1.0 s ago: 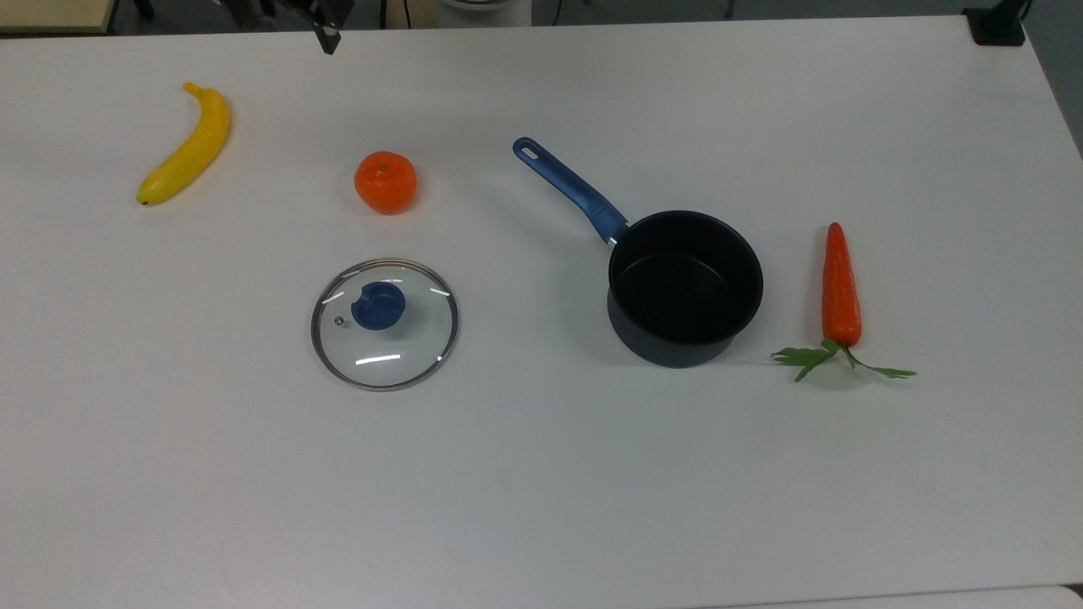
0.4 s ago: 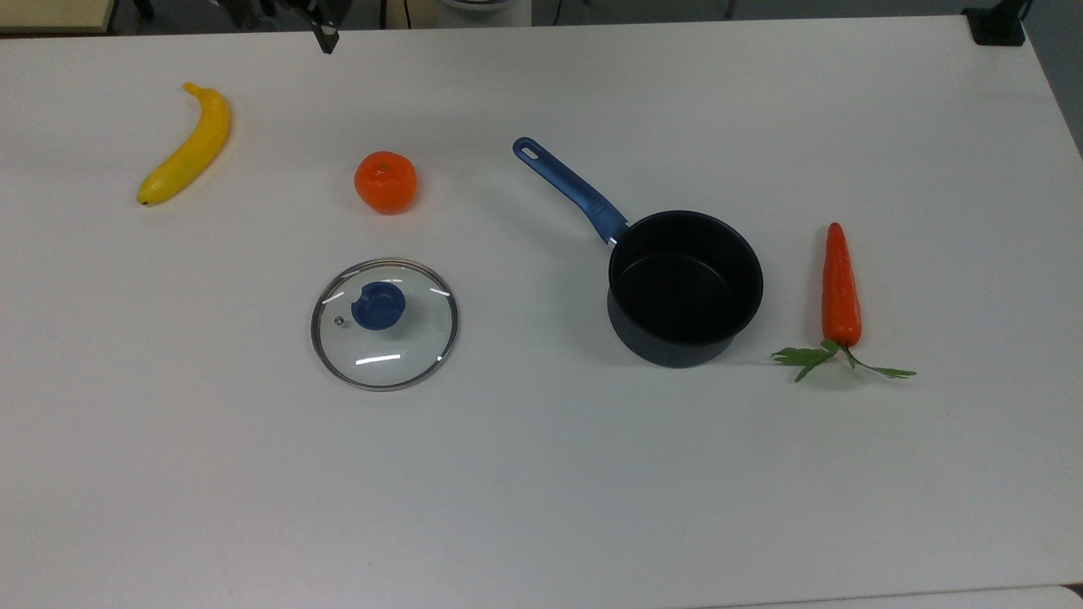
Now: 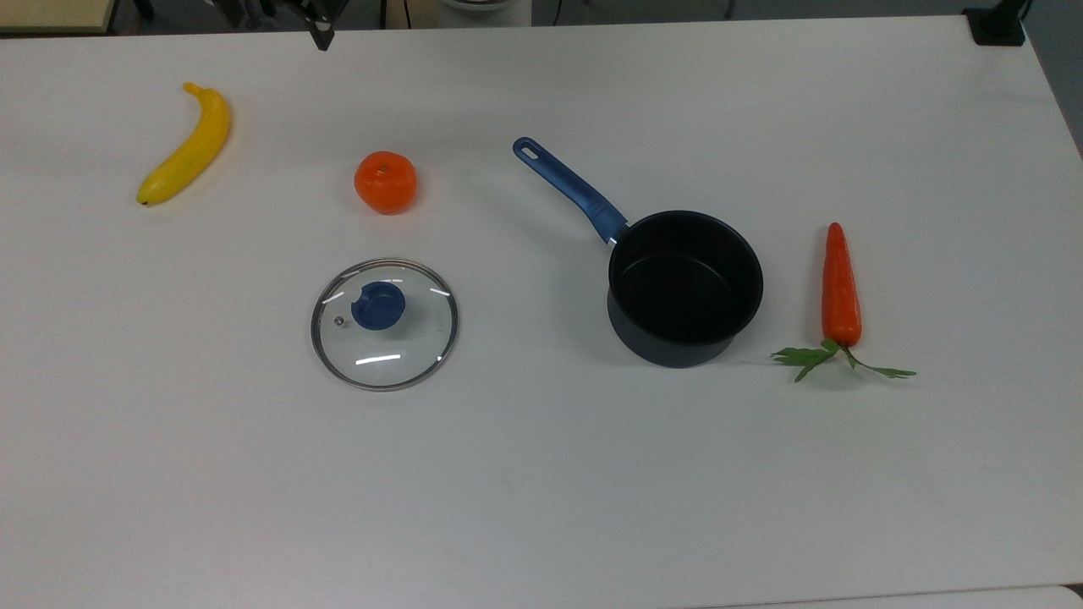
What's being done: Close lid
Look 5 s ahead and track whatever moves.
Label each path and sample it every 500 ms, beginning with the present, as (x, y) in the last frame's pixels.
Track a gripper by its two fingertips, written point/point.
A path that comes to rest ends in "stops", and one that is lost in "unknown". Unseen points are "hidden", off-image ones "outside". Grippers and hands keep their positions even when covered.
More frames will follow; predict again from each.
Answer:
gripper: (244, 31)/(325, 49) (243, 30)/(324, 49) (243, 33)/(324, 51) (227, 55)/(307, 75) (165, 122)/(234, 150) (173, 175)/(238, 204) (260, 220)/(329, 247) (348, 298)/(416, 325) (342, 298)/(410, 325) (345, 302)/(410, 327) (349, 308)/(407, 329)

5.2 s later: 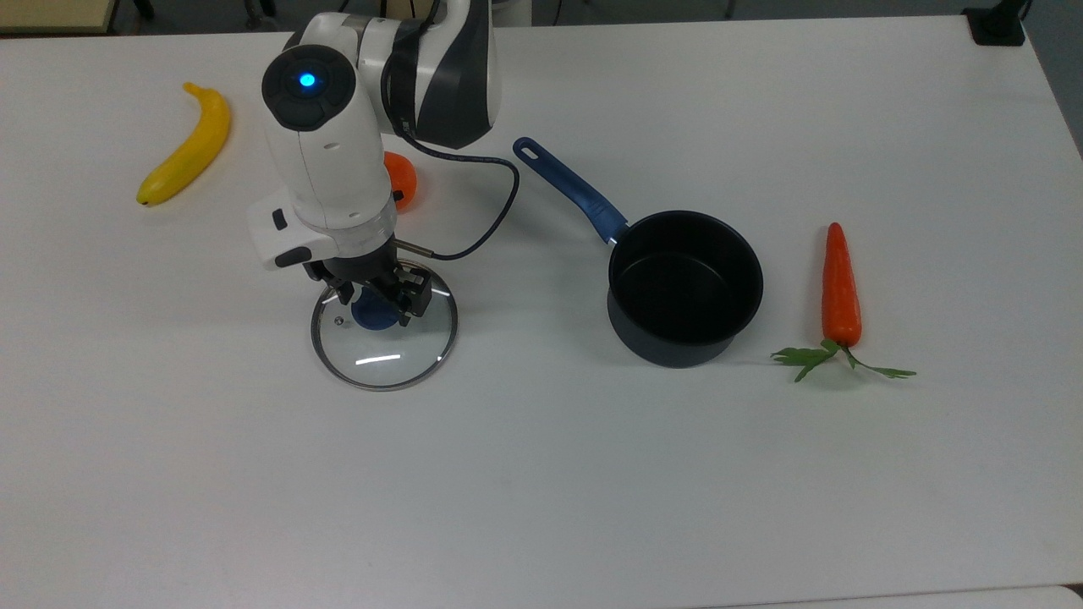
glass lid with blue knob: (384, 323) (379, 320) (366, 288) (516, 265) (656, 246) (686, 260) (691, 273) stops
gripper: (349, 309)/(406, 329) (357, 313)/(399, 330) (334, 267)/(381, 287) (489, 240)/(541, 256) (635, 222)/(689, 233) (671, 240)/(723, 251) (675, 254)/(727, 265) (669, 259)/(721, 270) (656, 243)/(740, 260) (498, 144)/(589, 164) (316, 58)/(406, 76)

